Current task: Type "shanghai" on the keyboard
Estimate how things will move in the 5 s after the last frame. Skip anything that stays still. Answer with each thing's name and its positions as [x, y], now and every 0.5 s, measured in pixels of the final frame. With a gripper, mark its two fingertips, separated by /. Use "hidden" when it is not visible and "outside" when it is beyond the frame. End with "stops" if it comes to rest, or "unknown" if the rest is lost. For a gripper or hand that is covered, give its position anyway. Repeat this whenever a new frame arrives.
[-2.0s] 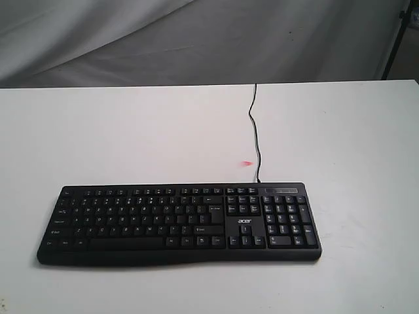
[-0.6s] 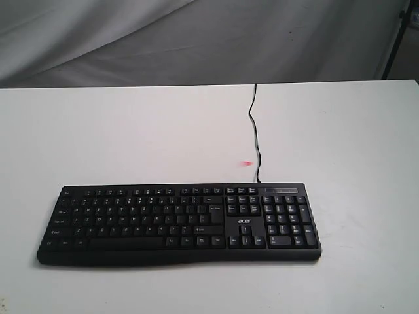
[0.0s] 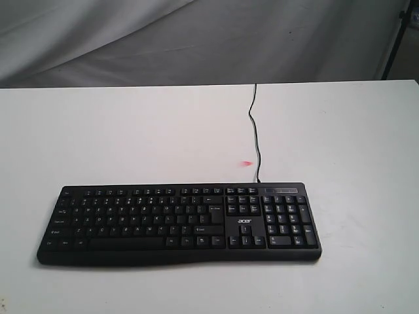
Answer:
black robot gripper: outside outside outside outside outside outside outside outside [213, 84]/[217, 88] [153, 147]/[157, 151] [72, 207]/[75, 212]

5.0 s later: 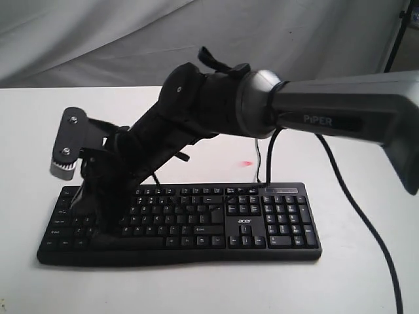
black robot gripper: [72, 207]/[75, 212] [46, 215]/[48, 219] [51, 207]/[54, 211] [65, 208]/[66, 212] [72, 212]/[73, 215] [74, 213]/[75, 216] [80, 214]/[81, 218] [87, 217]/[88, 220] [86, 217]/[87, 220] [87, 219]/[88, 222] [65, 198]/[67, 201]

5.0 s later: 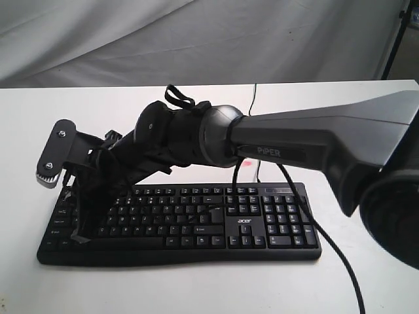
black robot gripper: [65, 198]/[67, 201] [86, 196]/[88, 199] [115, 198]/[117, 201] [122, 198]/[124, 201] [125, 203]/[127, 207] [130, 212]/[131, 215] [132, 217]/[134, 220] [127, 210]/[129, 213] [117, 198]/[119, 201] [101, 195]/[103, 198] [72, 196]/[74, 199]

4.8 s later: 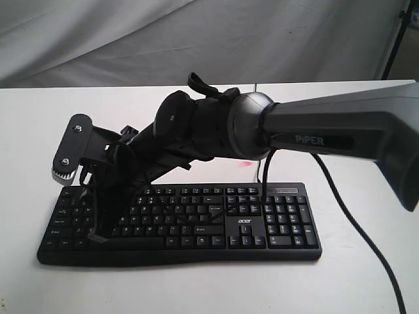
black robot gripper: [82, 195]/[84, 198] [58, 197]/[60, 200] [56, 199]/[57, 202] [62, 209]/[63, 212] [68, 215]/[70, 218] [73, 218]/[74, 221] [69, 213]/[70, 216] [61, 203]/[62, 206] [64, 200]/[65, 203] [79, 202]/[81, 205] [125, 213]/[126, 216]

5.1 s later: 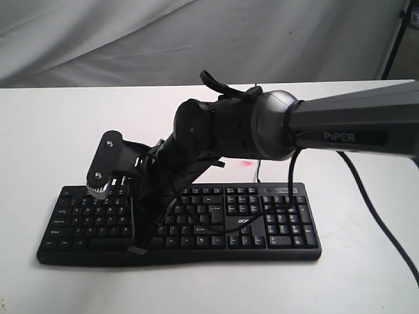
black robot gripper: [127, 215]/[128, 218] [129, 219]/[130, 222] [131, 223]/[132, 226] [133, 226]/[134, 230] [134, 228]/[135, 231] [135, 229]/[137, 233] [124, 218]/[126, 221] [112, 205]/[114, 209] [109, 203]/[110, 206] [112, 209]/[114, 213] [116, 214]/[118, 217]

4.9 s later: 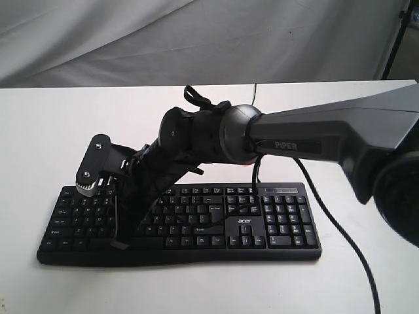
black robot gripper: [116, 213]/[117, 217] [119, 217]/[120, 220] [113, 210]/[114, 214] [112, 207]/[113, 210] [122, 208]/[124, 211] [132, 209]/[134, 212] [131, 212]/[133, 216] [131, 214]/[132, 217] [132, 217]/[133, 220] [127, 211]/[128, 214] [103, 205]/[105, 208]

